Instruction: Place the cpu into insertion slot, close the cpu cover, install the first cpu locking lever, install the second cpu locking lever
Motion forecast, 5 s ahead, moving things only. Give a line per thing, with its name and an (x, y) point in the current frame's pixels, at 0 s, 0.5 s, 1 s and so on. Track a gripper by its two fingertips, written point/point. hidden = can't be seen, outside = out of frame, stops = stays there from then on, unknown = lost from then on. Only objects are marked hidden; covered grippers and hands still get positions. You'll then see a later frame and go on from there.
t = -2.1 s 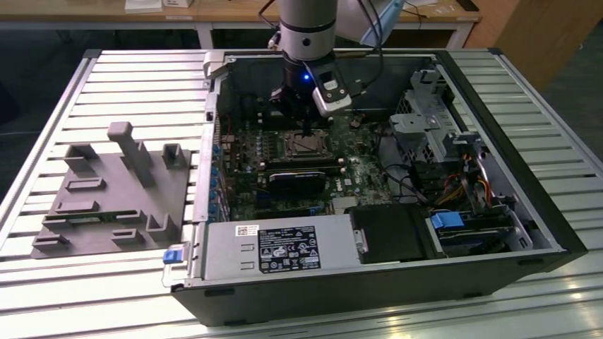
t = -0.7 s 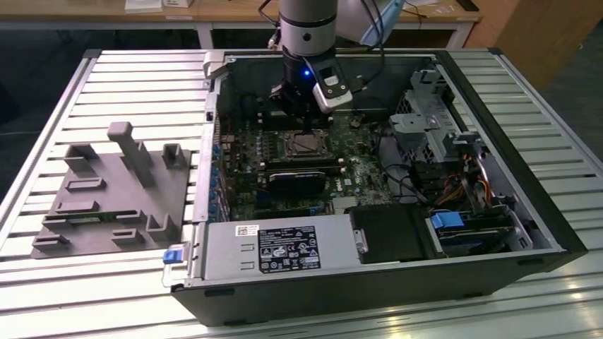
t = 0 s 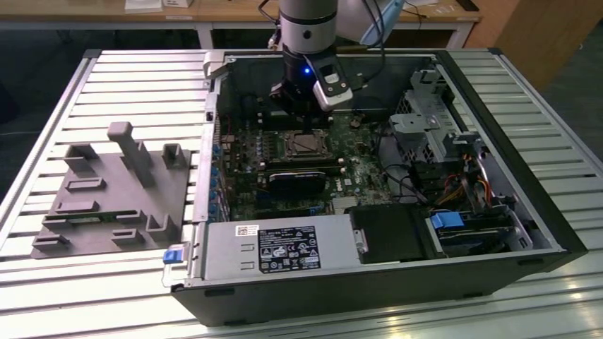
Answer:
gripper: (308, 134)/(308, 134) (308, 134)/(308, 134) (309, 136)/(308, 136) (309, 139)/(309, 139) (310, 143)/(310, 143) (311, 146)/(311, 146) (311, 149)/(311, 149) (311, 150)/(311, 150) (311, 150)/(311, 150) (307, 151)/(307, 151) (306, 151)/(306, 151)

